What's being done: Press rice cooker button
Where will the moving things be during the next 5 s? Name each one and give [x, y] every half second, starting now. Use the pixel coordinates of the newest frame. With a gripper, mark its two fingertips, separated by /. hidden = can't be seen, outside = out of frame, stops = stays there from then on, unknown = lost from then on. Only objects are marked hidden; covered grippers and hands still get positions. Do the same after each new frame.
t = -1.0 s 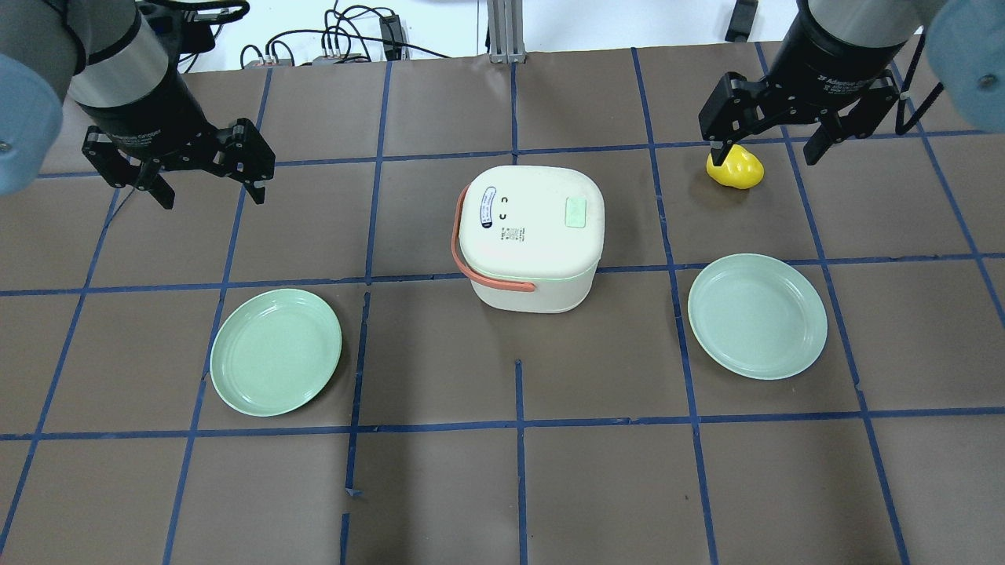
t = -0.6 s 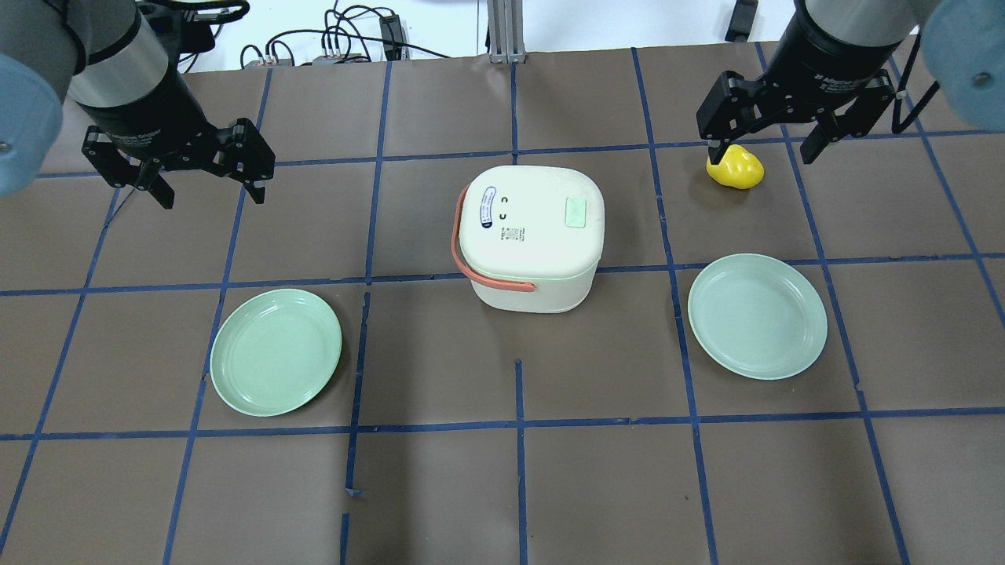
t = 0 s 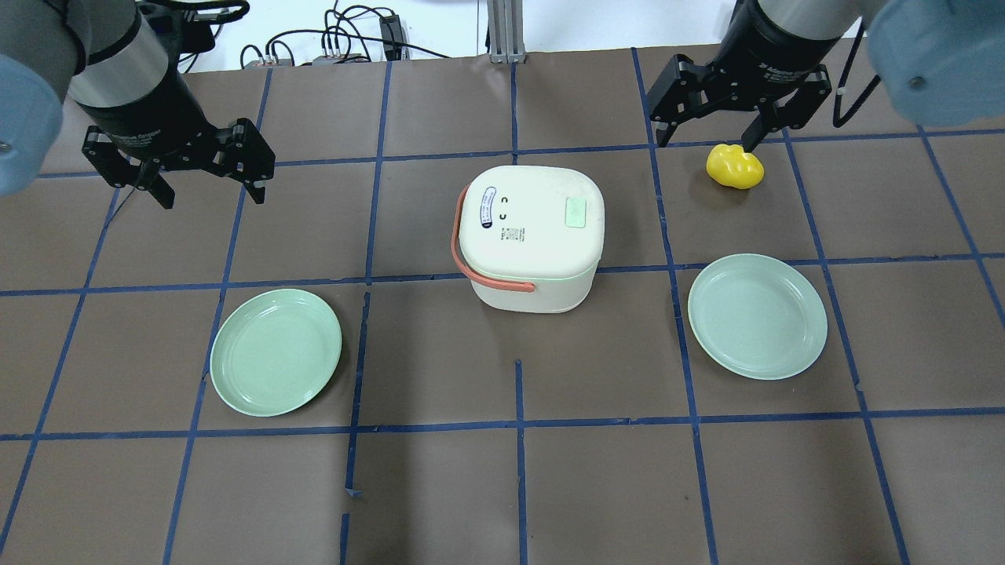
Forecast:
robot's right gripper: [663, 140]/[743, 145] [603, 150]/[676, 154] [593, 171]/[616, 173] [592, 181]/[593, 181] [575, 189]/[576, 189] [577, 195]/[578, 195] [574, 199]/[576, 199] stops

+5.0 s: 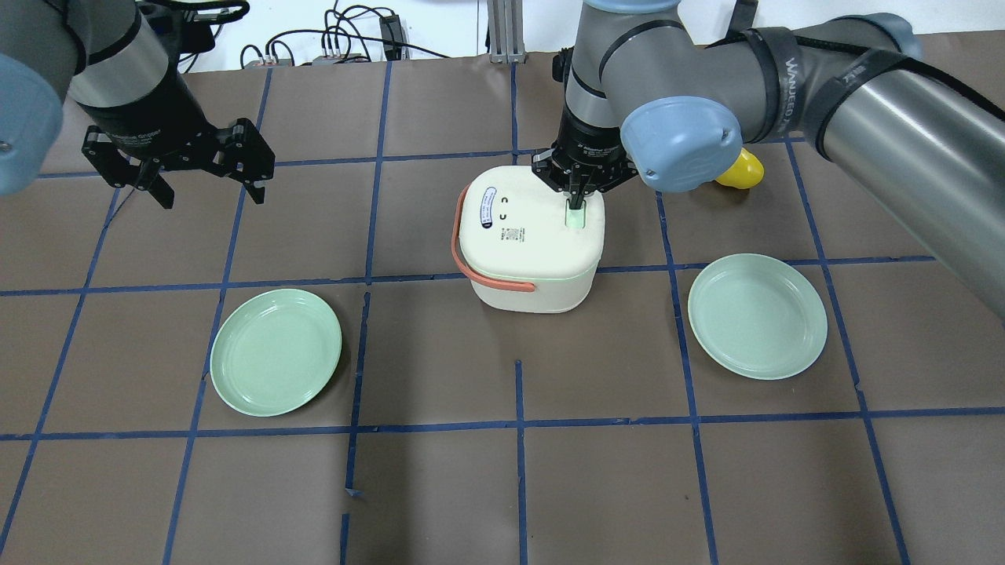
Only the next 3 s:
white rice cooker lid: [531, 221] [531, 221] [527, 208] [506, 186] [489, 183] [472, 179] [463, 177]
robot's right gripper: [574, 203]/[577, 203] [574, 206]/[577, 206] [580, 183]/[588, 183] [596, 131]/[621, 131] [686, 83]/[752, 76] [743, 121]/[826, 107] [743, 151]/[827, 138]

